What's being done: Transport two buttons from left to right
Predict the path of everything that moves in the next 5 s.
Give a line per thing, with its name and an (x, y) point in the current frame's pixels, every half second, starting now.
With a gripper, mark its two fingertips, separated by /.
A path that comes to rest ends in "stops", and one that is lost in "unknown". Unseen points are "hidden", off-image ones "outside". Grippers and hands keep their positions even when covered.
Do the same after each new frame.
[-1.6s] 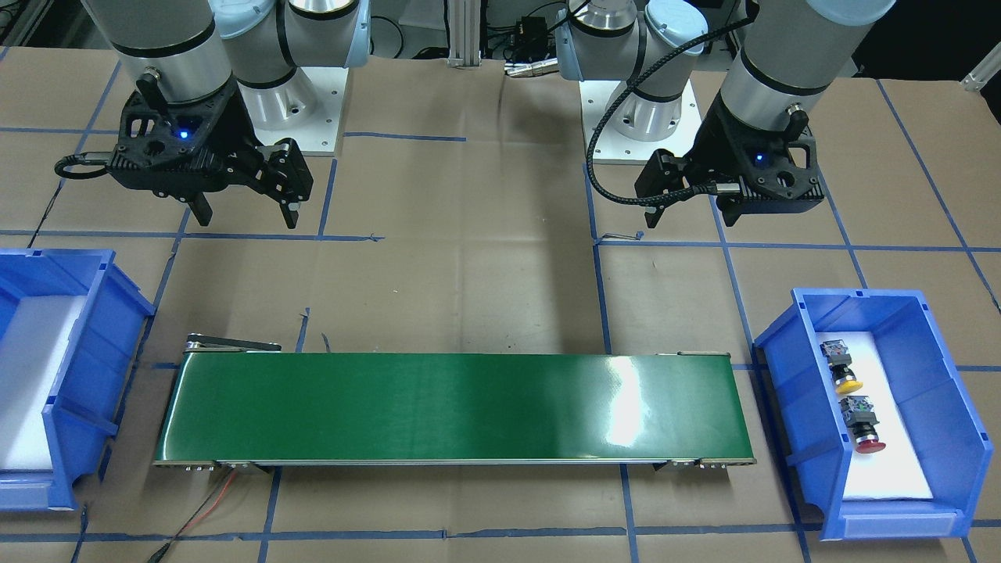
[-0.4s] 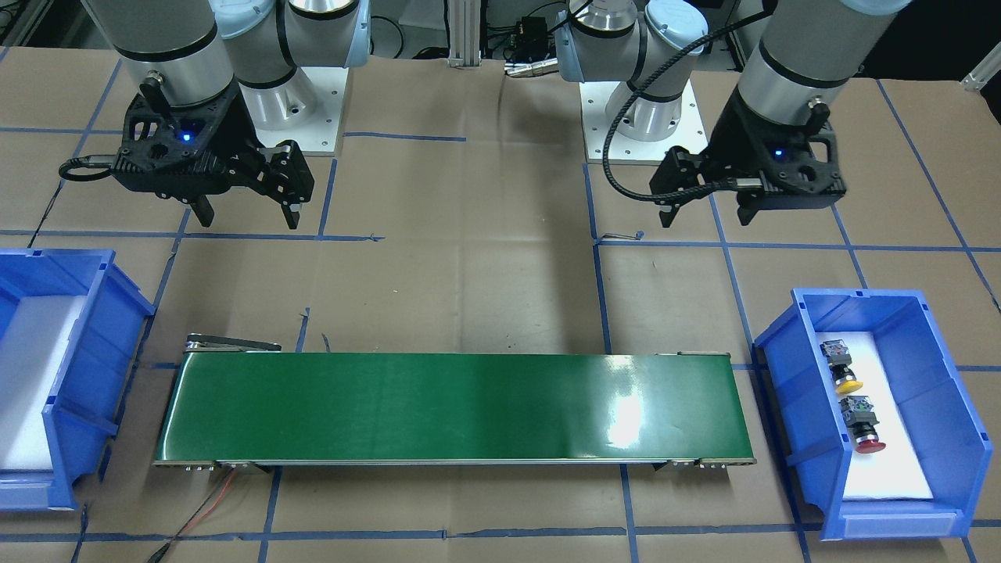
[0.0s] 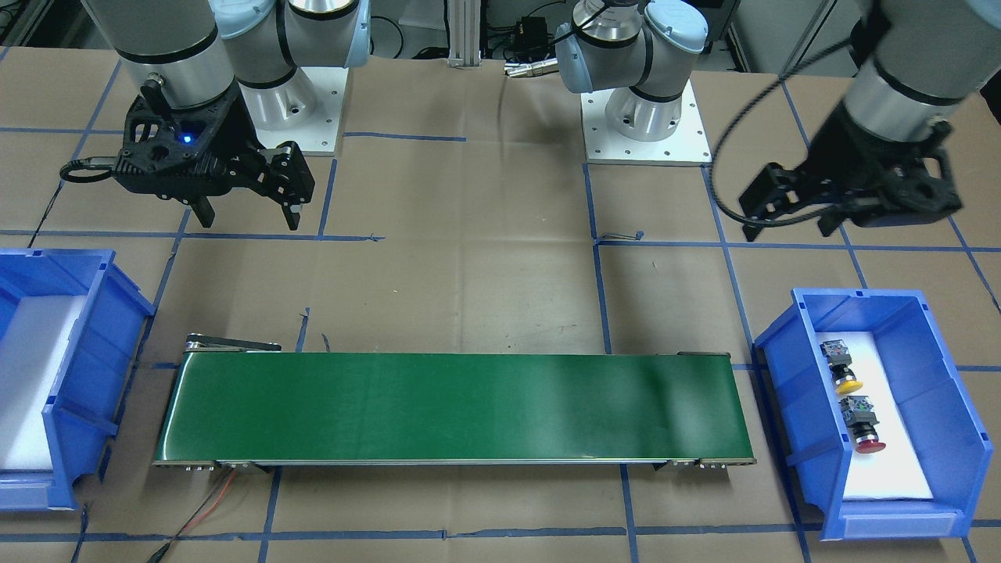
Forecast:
yellow push button: (840, 366) (840, 366) (840, 366) (840, 366) (840, 366) (840, 366) (843, 365) (848, 364) (863, 356) (906, 330) (892, 332)
robot's left gripper: (820, 232)/(751, 236) (913, 242)/(849, 242) (943, 275)/(882, 272) (923, 314)/(866, 311) (890, 341)/(836, 340) (876, 356)/(823, 354) (866, 368)/(814, 366) (857, 370)/(819, 369) (864, 369)/(841, 368) (907, 341)/(881, 340) (913, 336)/(884, 334)

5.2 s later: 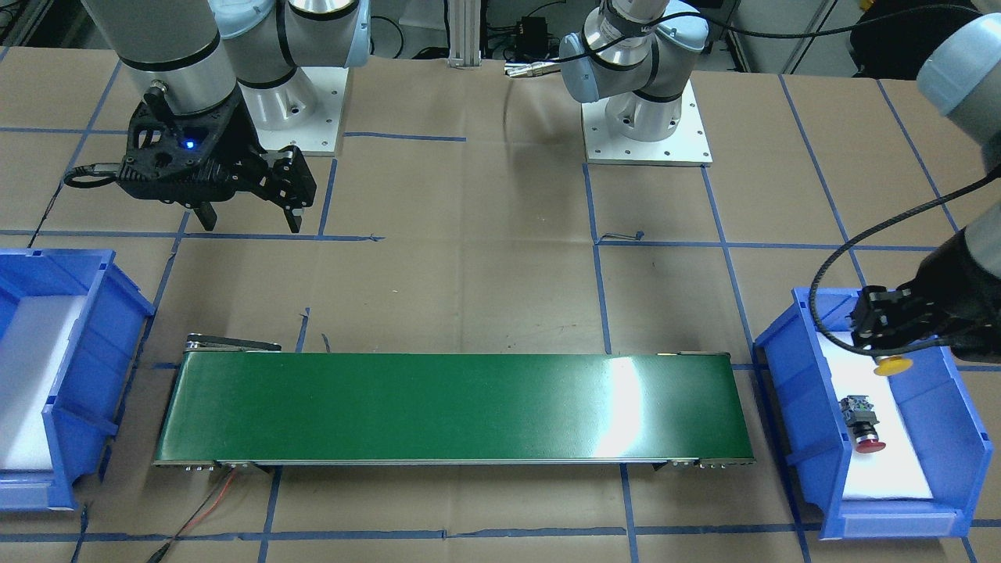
yellow push button: (884, 335) (720, 367) (666, 390) (641, 402) (629, 402) (612, 402) (593, 402) (577, 402) (562, 402) (546, 402) (529, 402)
robot's left gripper: (885, 345)/(854, 342) (731, 368)/(701, 366) (662, 400)/(636, 398) (651, 403)/(625, 401) (685, 407)/(623, 403) (724, 384)/(651, 378) (804, 385)/(728, 381) (911, 387)/(836, 381) (964, 386)/(896, 377) (945, 409)/(881, 402) (908, 420)/(849, 415)

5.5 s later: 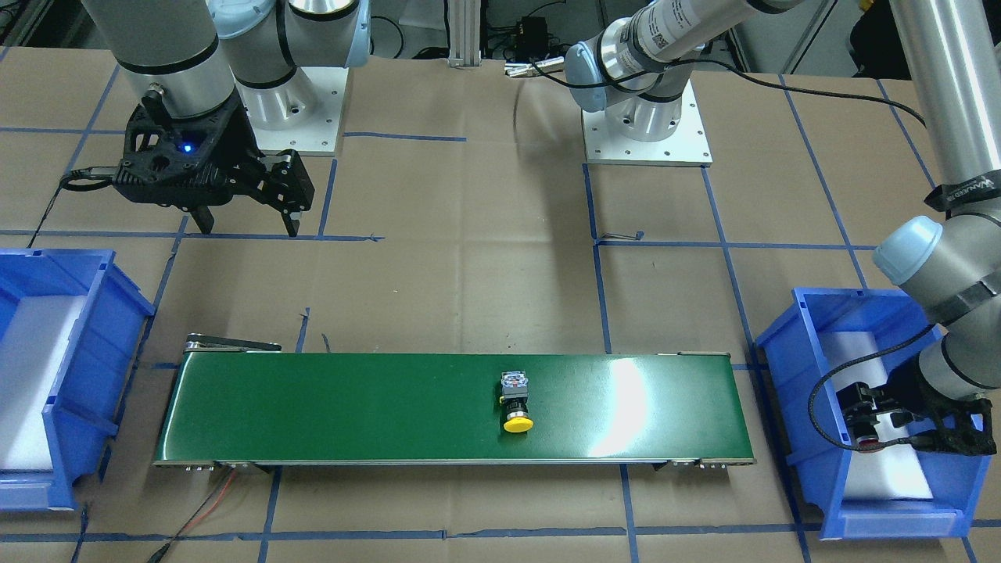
yellow push button: (515, 402) (499, 402) (483, 402) (467, 402) (451, 402) (434, 402) (418, 402) (402, 402) (385, 402) (370, 402) (354, 402)
red push button: (862, 424) (879, 418) (896, 413) (884, 402) (833, 382) (781, 363) (740, 370) (702, 382) (663, 394) (645, 394) (628, 394)
robot's left gripper: (890, 422)/(835, 418) (886, 428)/(845, 426) (890, 428)/(862, 428) (925, 403)/(895, 402) (929, 378)/(896, 375) (808, 372)/(775, 368) (714, 379)/(684, 377) (683, 395)/(654, 394) (708, 401)/(651, 399) (739, 350)/(668, 346) (740, 256)/(668, 252)

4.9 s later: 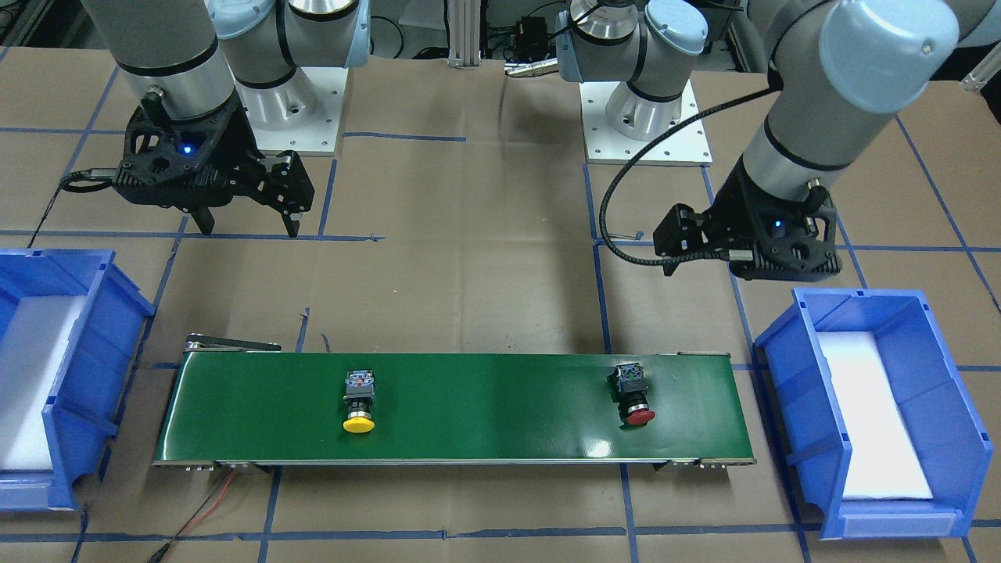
yellow push button: (358, 402) (342, 402) (325, 402) (309, 402) (293, 402) (270, 400) (174, 374) (35, 334) (28, 338) (31, 339) (44, 336)
red push button: (632, 394) (617, 394) (602, 394) (587, 394) (573, 394) (555, 394) (538, 394) (522, 394) (506, 394) (490, 394) (474, 394)
robot's left gripper: (740, 274)/(668, 270) (733, 230)/(661, 226) stops
robot's right gripper: (293, 231)/(215, 229) (295, 241)/(218, 239) (298, 315)/(223, 314) (310, 373)/(240, 372) (320, 394)/(254, 393) (300, 395)/(250, 393) (220, 373)/(189, 371) (57, 328)/(24, 326) (20, 324)/outside (53, 339)/(24, 339) (70, 331)/(43, 330)

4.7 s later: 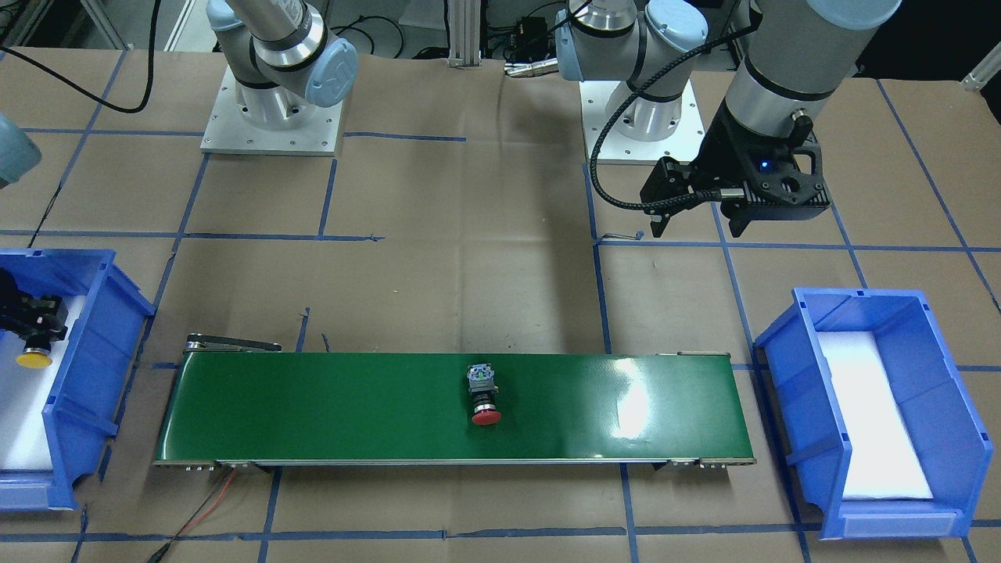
red push button: (483, 394) (466, 394) (448, 394) (431, 394) (415, 394) (398, 394) (381, 394) (363, 394) (345, 394) (328, 394) (312, 394)
robot's right gripper: (61, 335)/(33, 335) (76, 329)/(48, 328) (79, 328)/(17, 326) (21, 334)/outside (29, 339)/outside (161, 343)/(75, 344) (261, 332)/(177, 337) (298, 337)/(216, 345) (315, 351)/(239, 359) (328, 380)/(259, 384) (336, 392)/(272, 395)

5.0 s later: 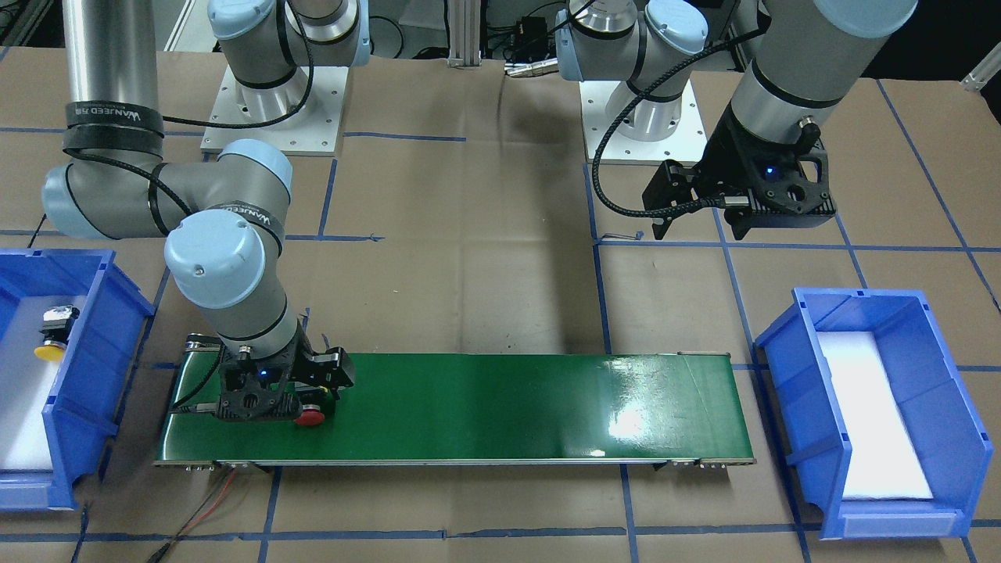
red push button: (311, 394) (226, 386) (141, 379) (67, 372) hidden hidden (23, 400) (23, 404) stops
robot's right gripper: (336, 392)/(272, 395) (327, 383)/(280, 384) (263, 375)/(233, 375) (82, 356)/(45, 356) outside (28, 382)/outside (49, 386)/(20, 387) (51, 397)/(14, 398) (48, 398)/outside outside (104, 289)/(19, 299)

